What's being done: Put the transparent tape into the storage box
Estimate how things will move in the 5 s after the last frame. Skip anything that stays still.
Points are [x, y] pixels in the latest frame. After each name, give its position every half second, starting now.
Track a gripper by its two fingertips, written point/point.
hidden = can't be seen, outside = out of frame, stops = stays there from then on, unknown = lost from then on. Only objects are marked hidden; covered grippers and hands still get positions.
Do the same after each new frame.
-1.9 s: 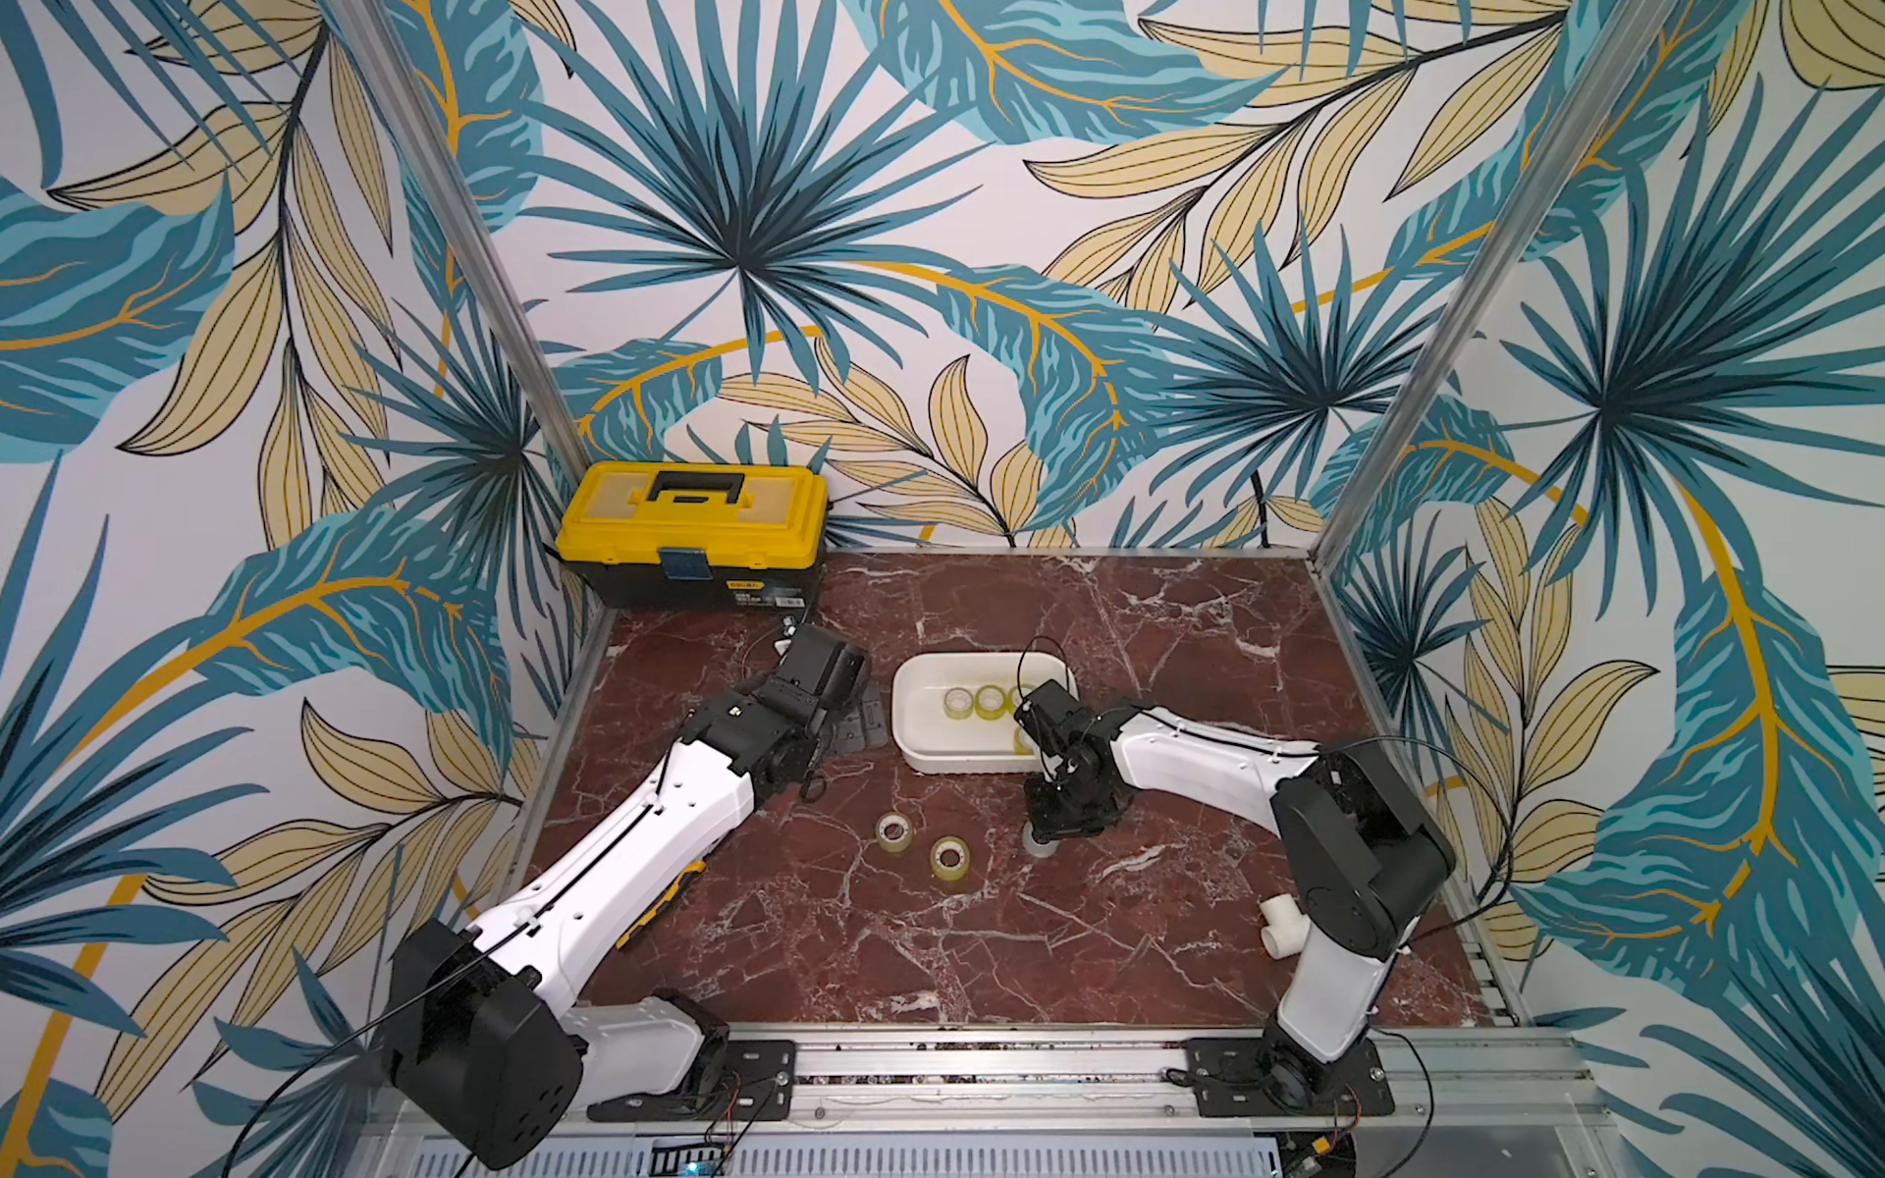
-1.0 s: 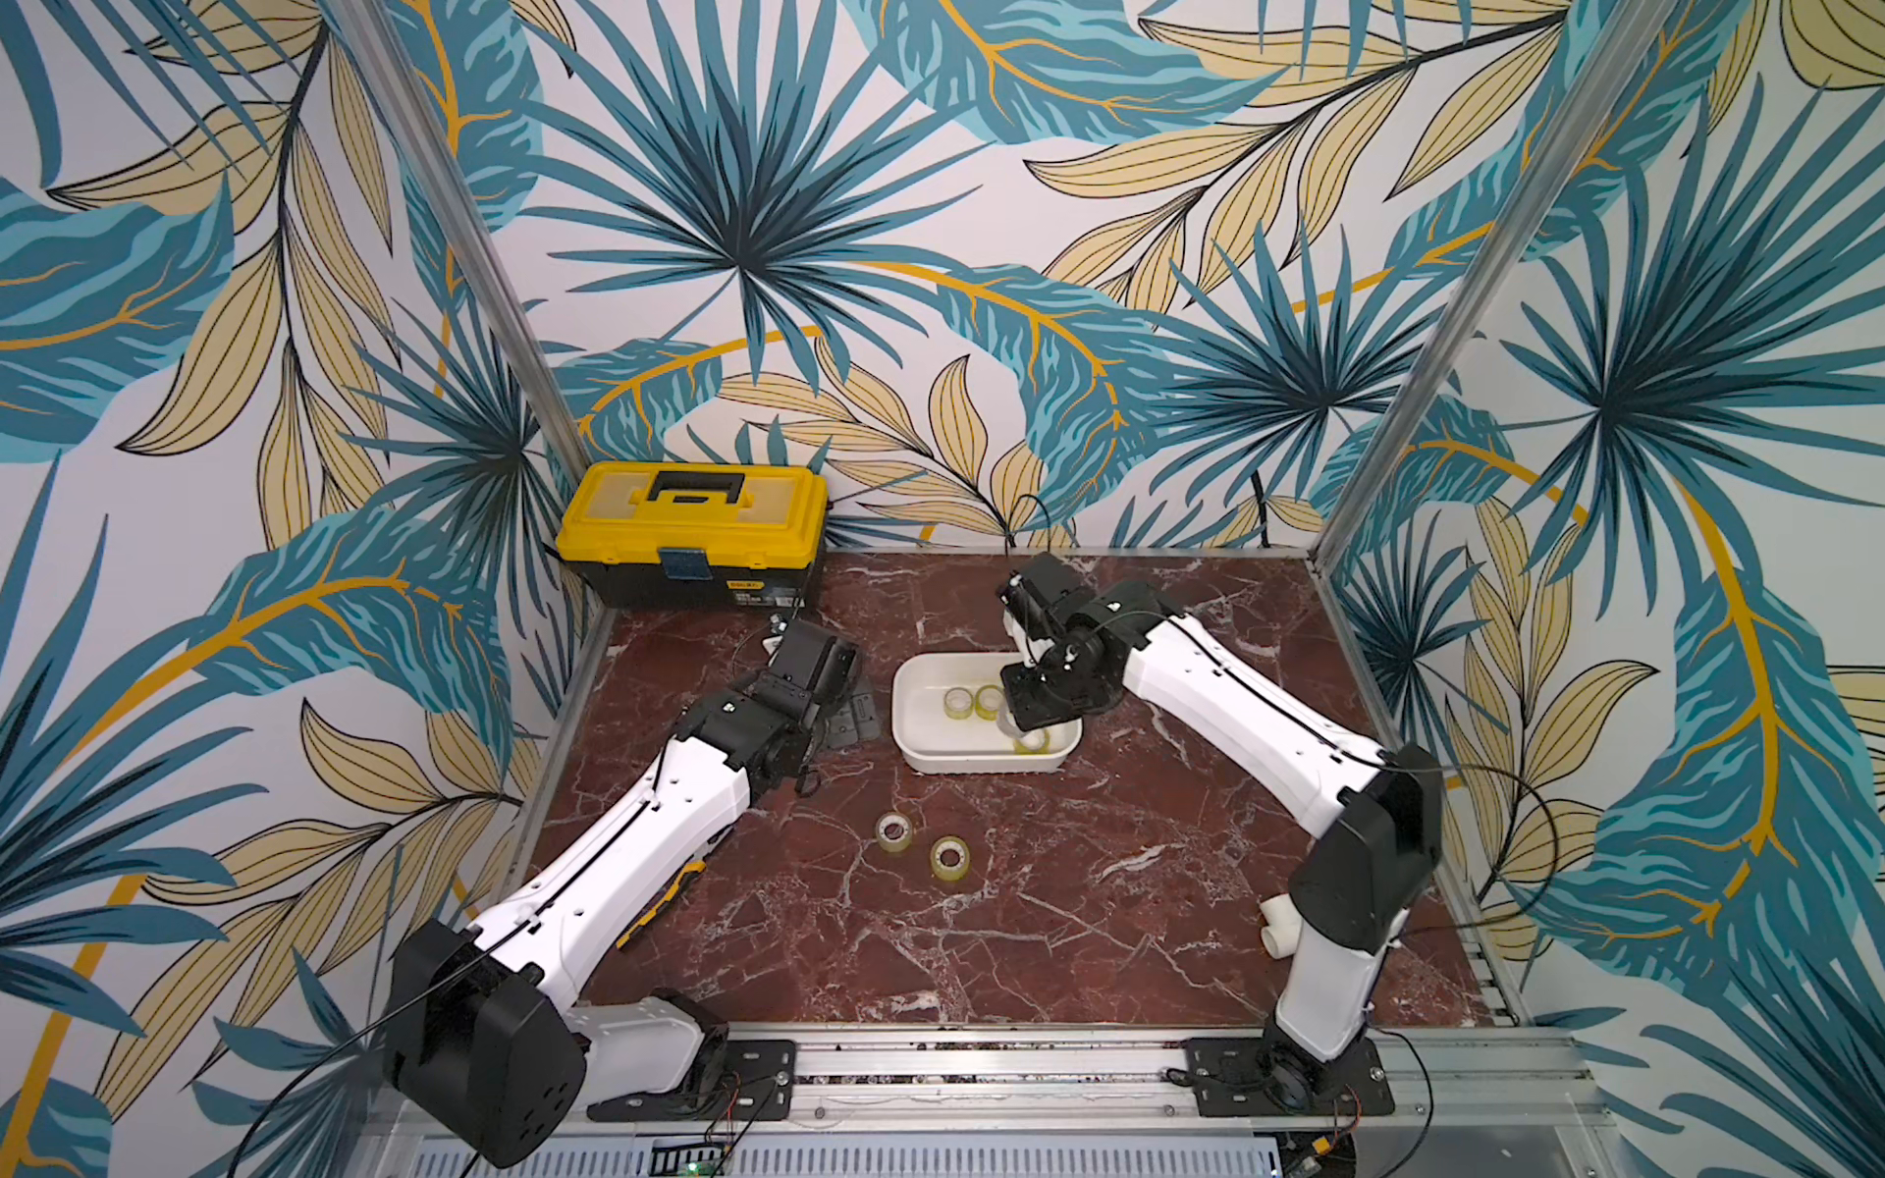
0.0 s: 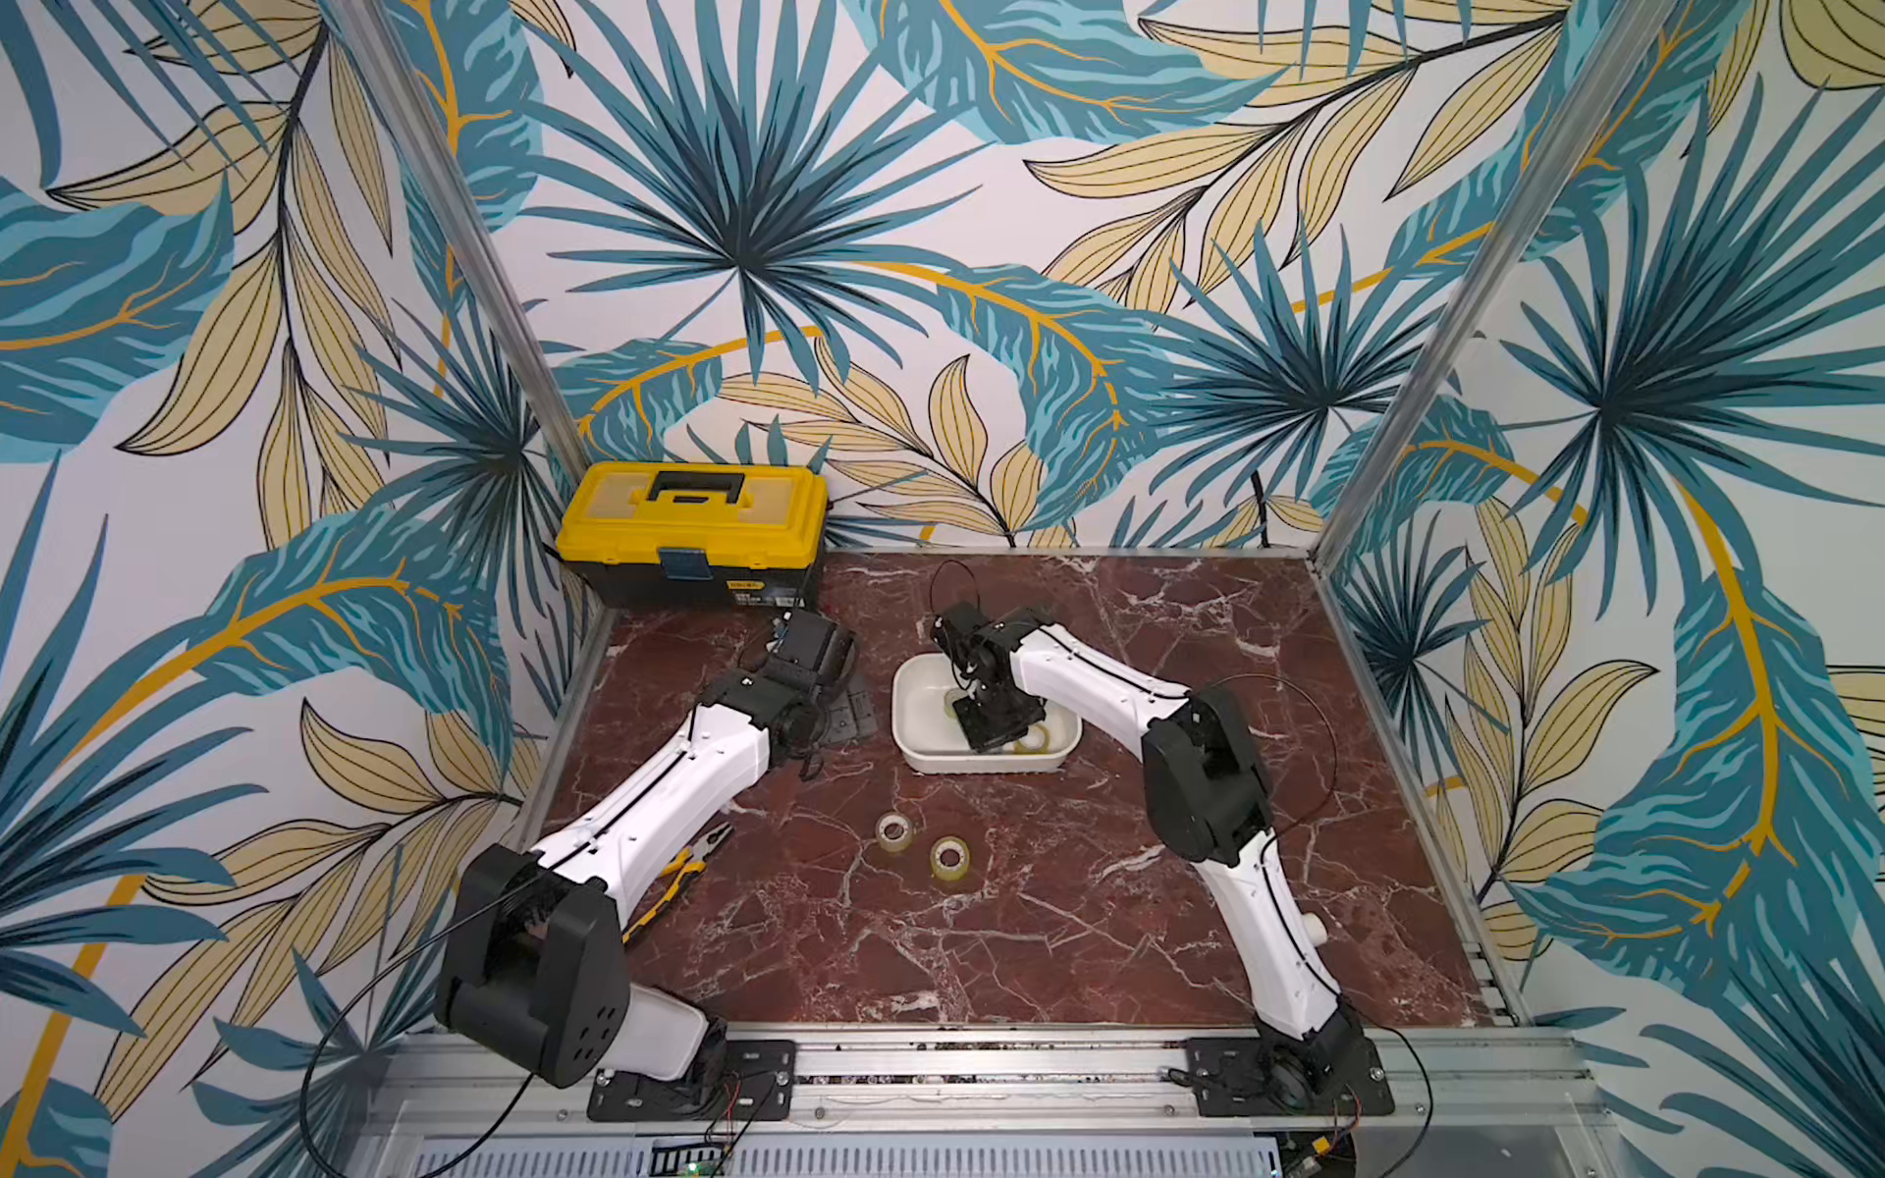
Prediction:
robot's left gripper: [781, 732]/[855, 711] [785, 732]/[859, 711] [785, 749]/[859, 728] [815, 799]/[889, 785] [829, 831]/[902, 818] [817, 835]/[891, 822] [825, 839]/[888, 830] [864, 830]/[869, 829] [871, 734]/[878, 734] [912, 712]/[919, 713] [914, 711]/[920, 712]
robot's right gripper: [994, 742]/[999, 740] [993, 740]/[1004, 735] [989, 737]/[1009, 729] [977, 692]/[1017, 680] [989, 688]/[1033, 677] [992, 704]/[1035, 692] [992, 707]/[1034, 696] [991, 707]/[1036, 696] [981, 703]/[1055, 685] [1003, 700]/[1079, 685] [1011, 705]/[1087, 691]

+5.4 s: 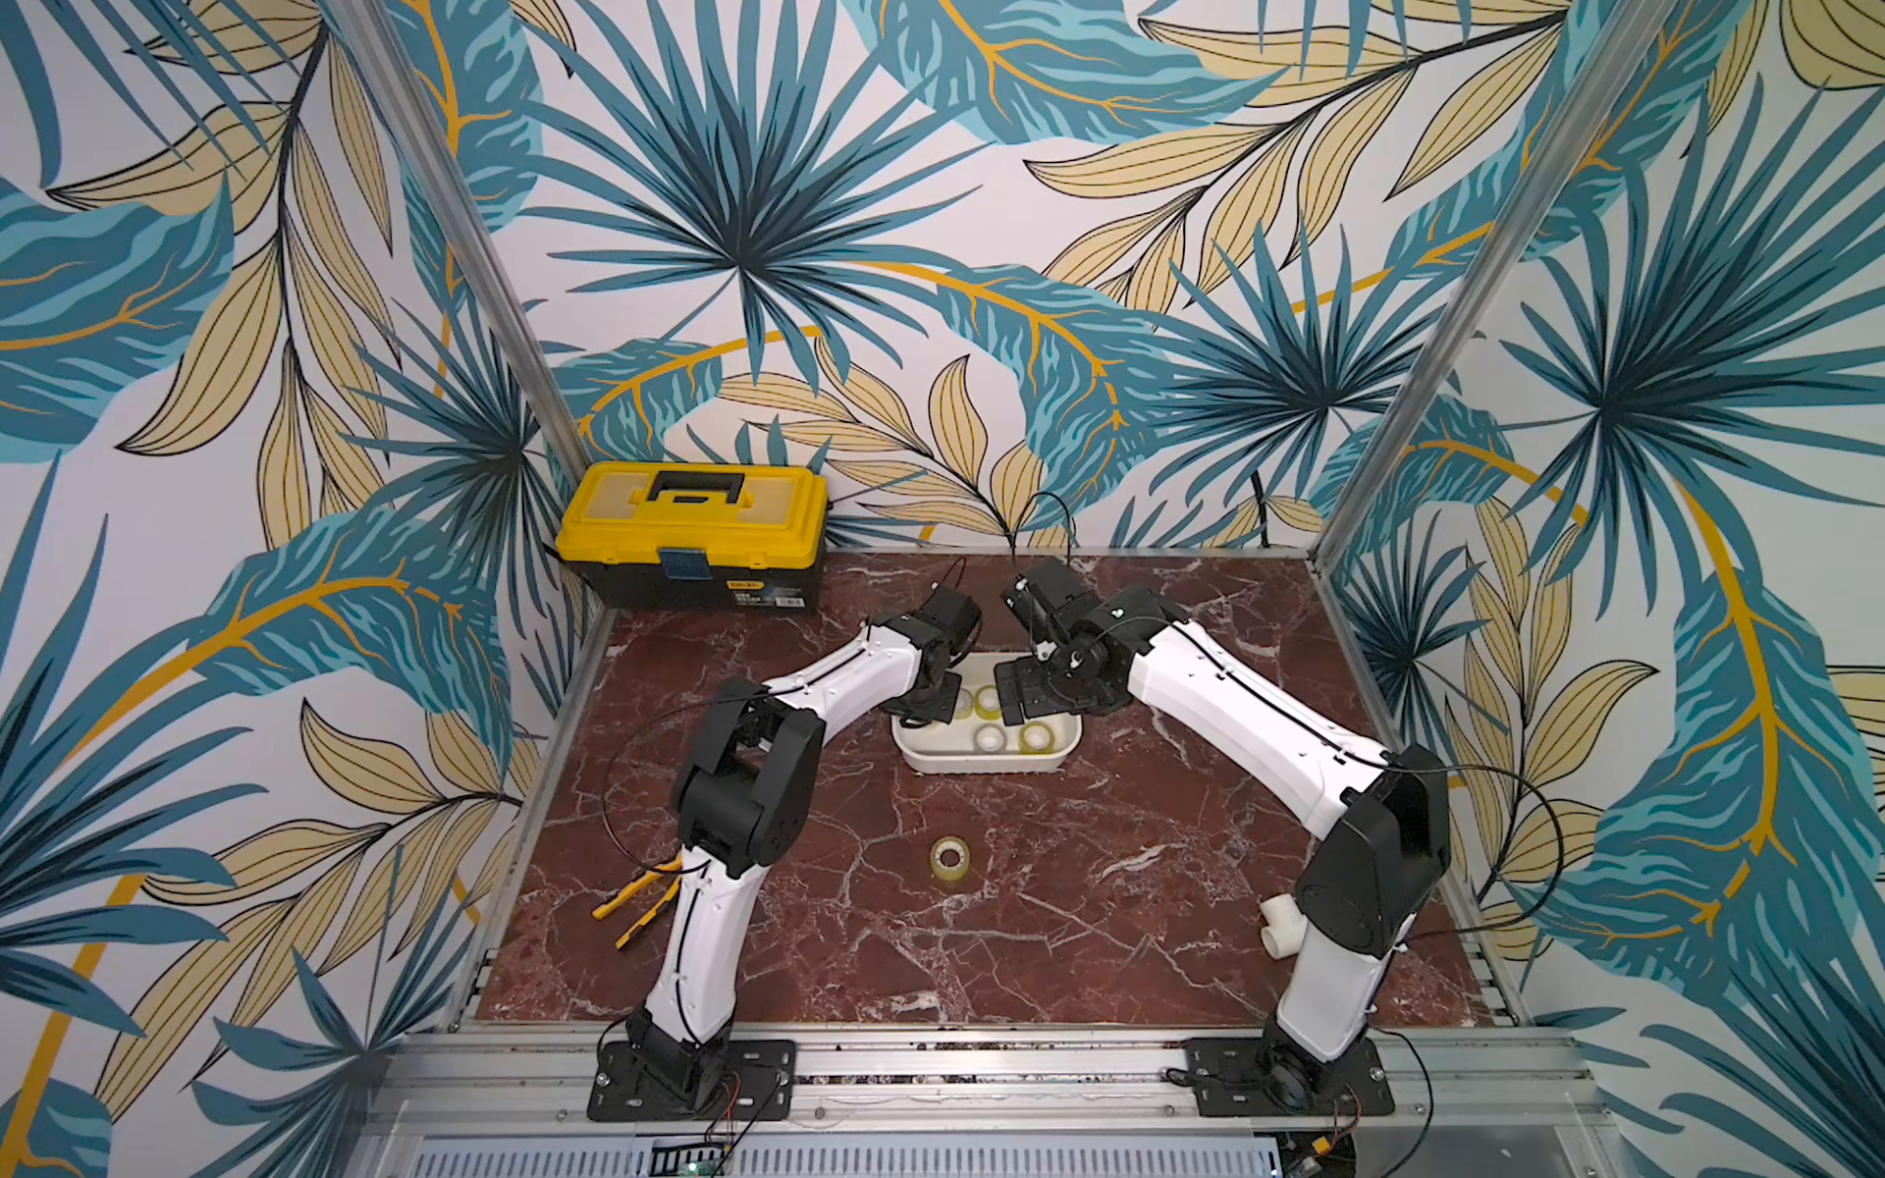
robot's left gripper: [915, 708]/[921, 709] [902, 702]/[934, 710] [899, 687]/[933, 693] [834, 672]/[910, 669] [790, 701]/[874, 687] [785, 710]/[869, 695] stops
robot's right gripper: [1011, 704]/[1087, 692] [1008, 706]/[1084, 694] [1001, 712]/[1076, 698] [988, 774]/[1032, 758] [955, 846]/[996, 822] [944, 863]/[982, 839] [945, 859]/[973, 842] [941, 850]/[973, 830] [944, 852]/[970, 836] [952, 848]/[961, 843] [953, 841]/[955, 839]

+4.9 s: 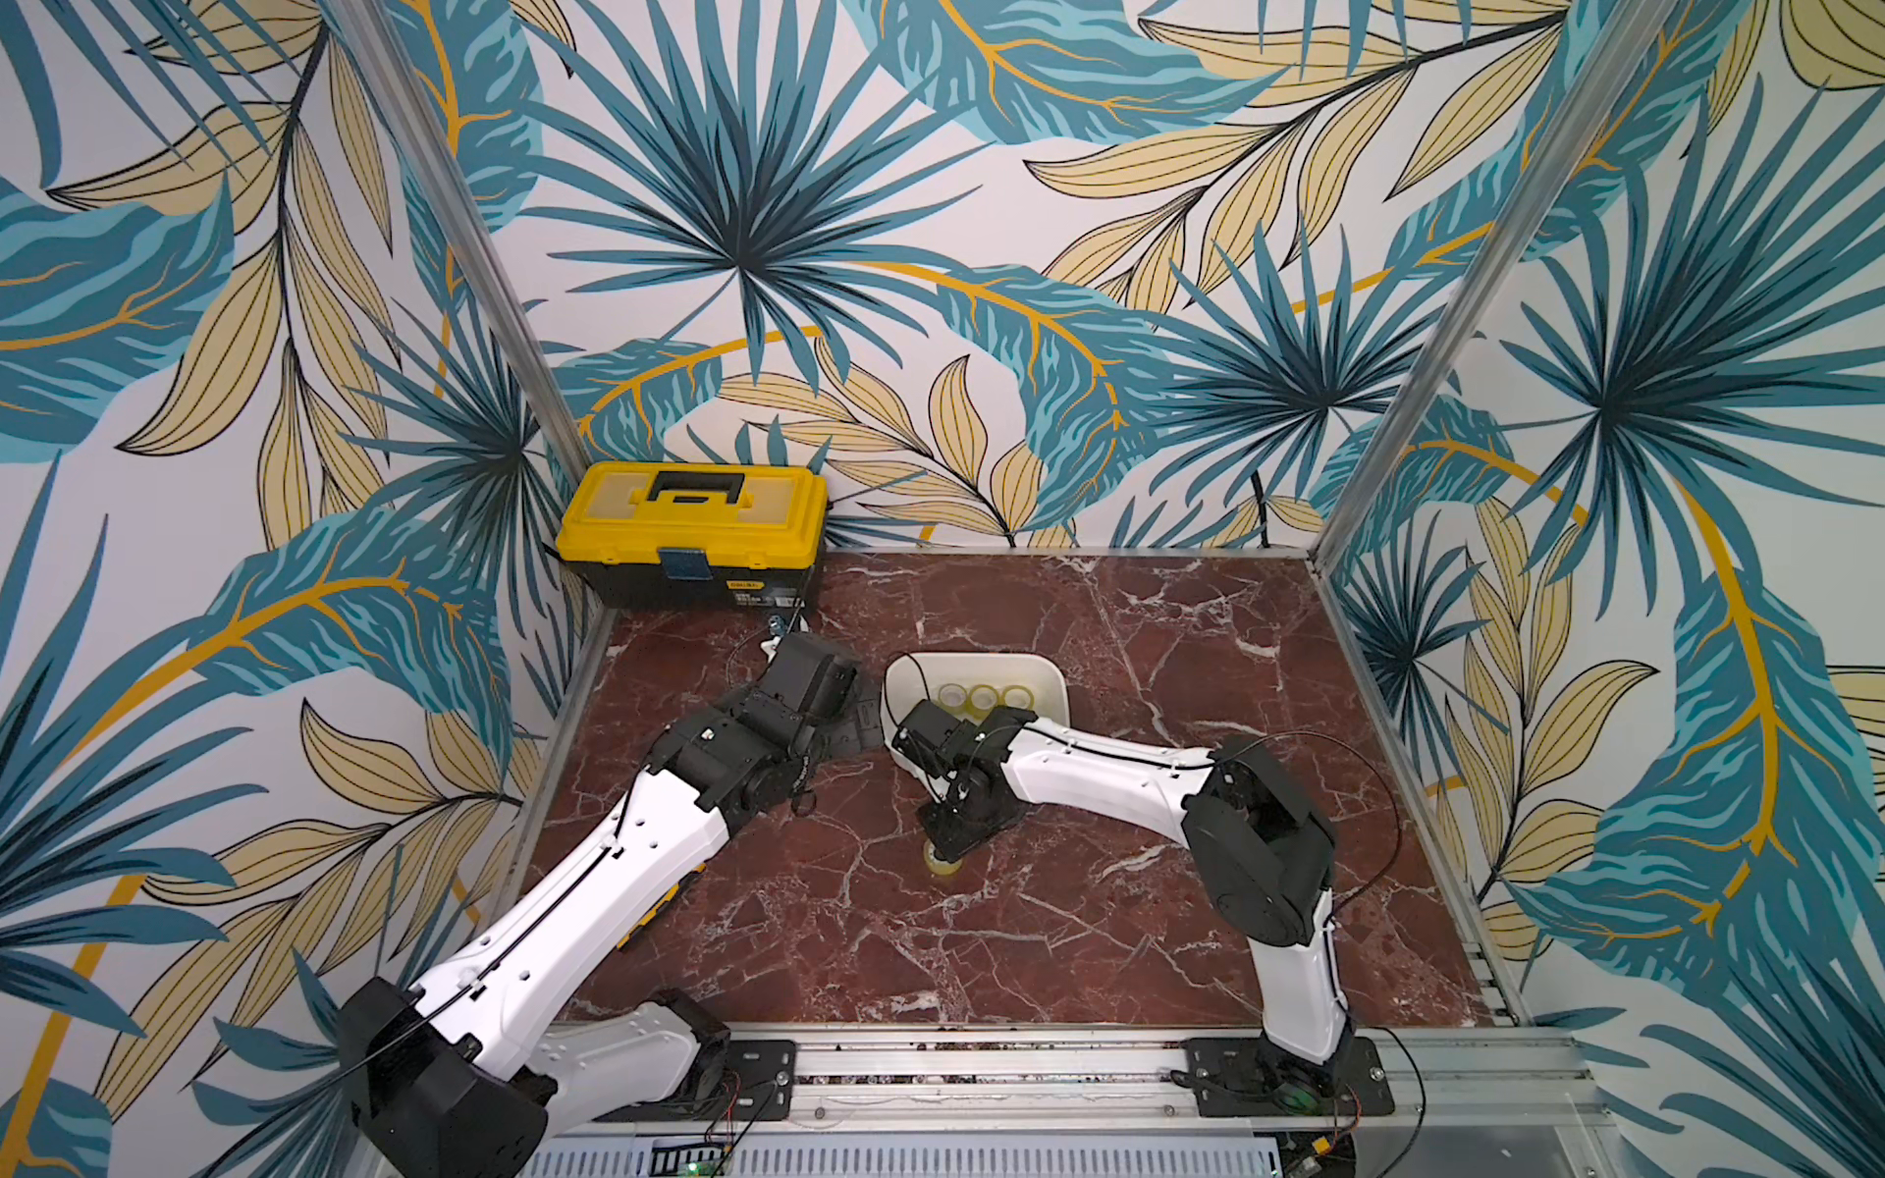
yellowish transparent tape roll: [942, 857] [938, 844] [927, 780] [938, 707] [934, 734] stops
robot's left gripper: [782, 720]/[866, 704] [781, 722]/[865, 705] [779, 719]/[862, 702] [781, 700]/[865, 685] [793, 699]/[874, 686] [798, 696]/[877, 683] [800, 695]/[879, 682] [794, 688]/[875, 676] [764, 672]/[849, 663] [753, 686]/[837, 686] [701, 702]/[785, 699]
robot's right gripper: [953, 842]/[956, 840] [954, 840]/[957, 839] [933, 764]/[935, 763] [950, 703]/[953, 702] [946, 729]/[948, 728] [948, 741]/[950, 740] [940, 742]/[958, 735] [936, 732]/[966, 719] [1001, 669]/[1077, 645] [1139, 679]/[1228, 671] [1183, 704]/[1267, 710]

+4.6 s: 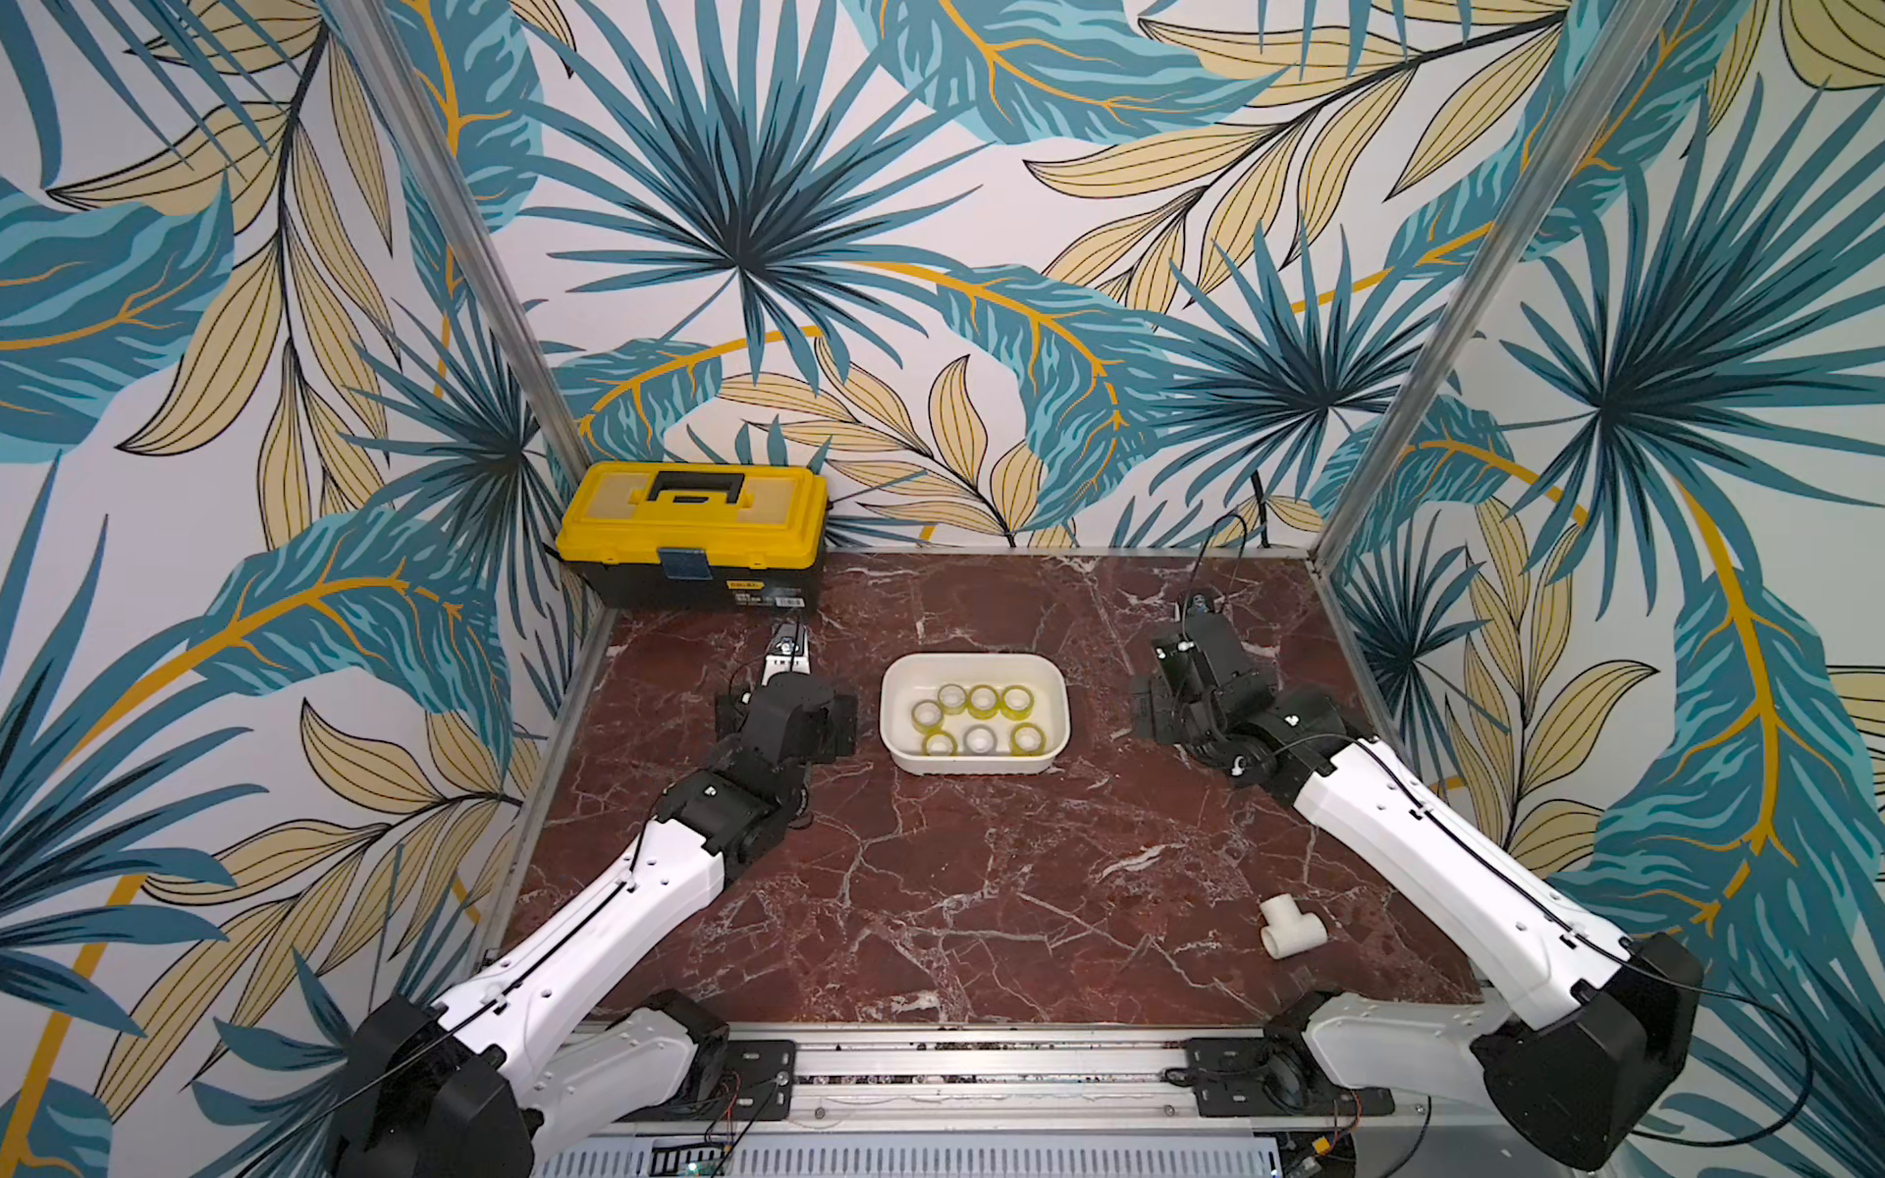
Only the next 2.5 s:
robot's left gripper: [750, 689]/[834, 692] [697, 697]/[781, 694] [682, 709]/[760, 702] [698, 710]/[773, 707] stops
robot's right gripper: [1148, 690]/[1236, 683] [1187, 704]/[1270, 713] [1214, 706]/[1296, 722] [1192, 703]/[1266, 712] [1176, 705]/[1247, 708] [1176, 704]/[1247, 707]

